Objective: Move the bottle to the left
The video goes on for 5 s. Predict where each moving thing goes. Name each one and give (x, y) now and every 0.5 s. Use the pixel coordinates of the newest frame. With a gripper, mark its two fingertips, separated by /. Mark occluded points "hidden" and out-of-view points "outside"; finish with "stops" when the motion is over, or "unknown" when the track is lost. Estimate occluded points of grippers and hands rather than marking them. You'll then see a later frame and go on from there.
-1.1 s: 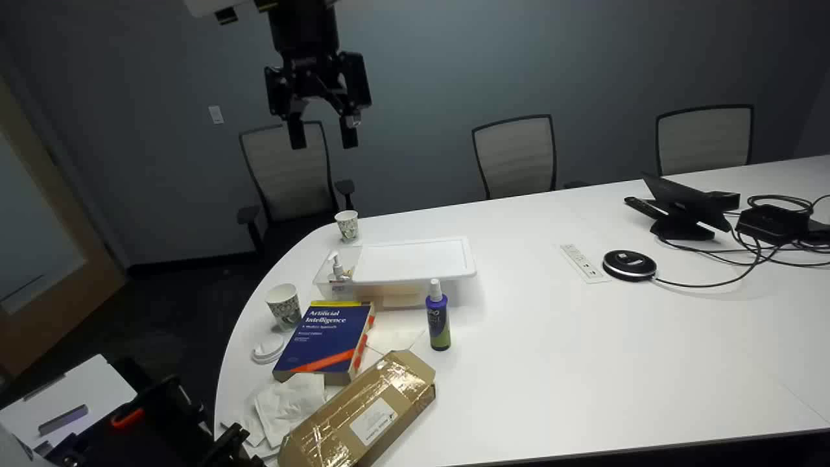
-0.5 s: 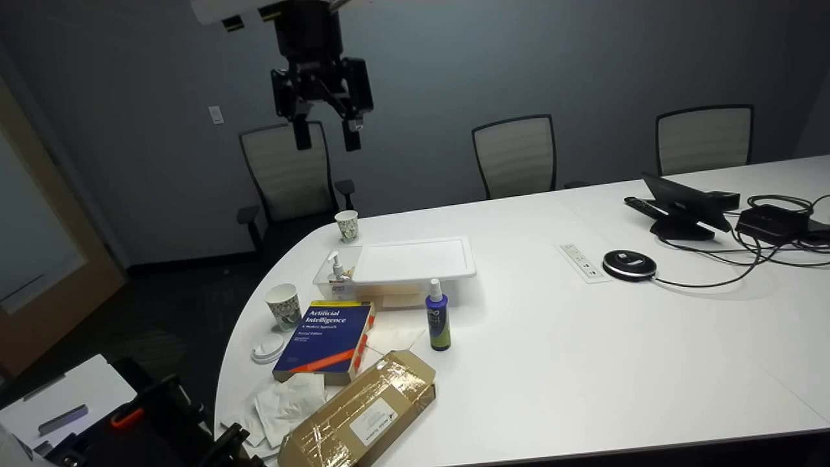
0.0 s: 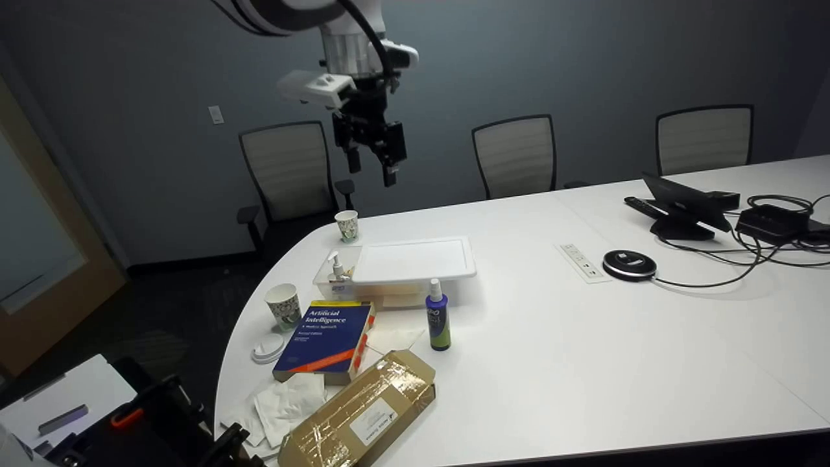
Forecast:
blue spray bottle: (438, 318) (438, 318) (438, 318) (438, 318) (438, 318) (437, 315) (431, 299) (426, 284) (394, 264) (343, 246) (301, 242)
gripper: (391, 185)/(358, 173) (424, 238)/(398, 224) (436, 274)/(414, 256) (442, 288)/(421, 268) (444, 299)/(424, 280) (439, 295)/(431, 287) (438, 291)/(431, 285) (440, 266)/(434, 261) (394, 233)/(389, 229) (343, 214)/(337, 212) (304, 212)/(297, 210)

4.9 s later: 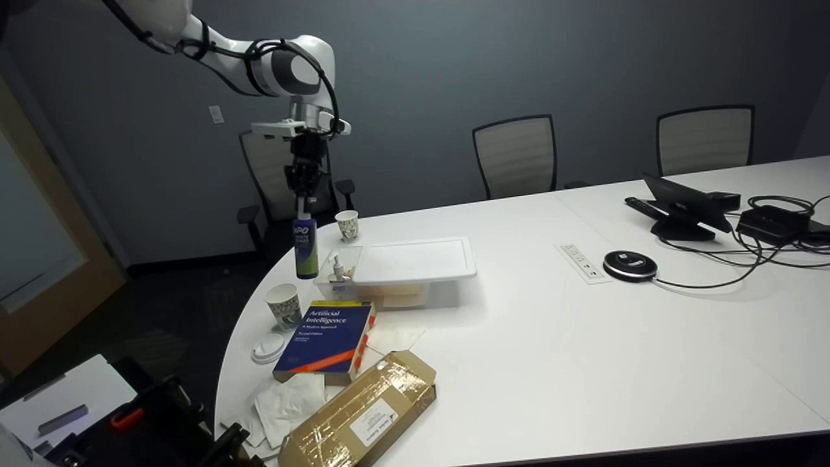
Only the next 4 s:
blue spray bottle: (305, 243) (287, 239) (287, 243) (295, 257) (303, 270) (311, 270) stops
gripper: (309, 212)/(301, 210) (286, 209)/(277, 208) (287, 215)/(277, 214) (297, 233)/(287, 232) (305, 249)/(296, 249) (313, 250)/(303, 250) (322, 241)/(296, 242) (345, 219)/(318, 218) (371, 215)/(348, 209)

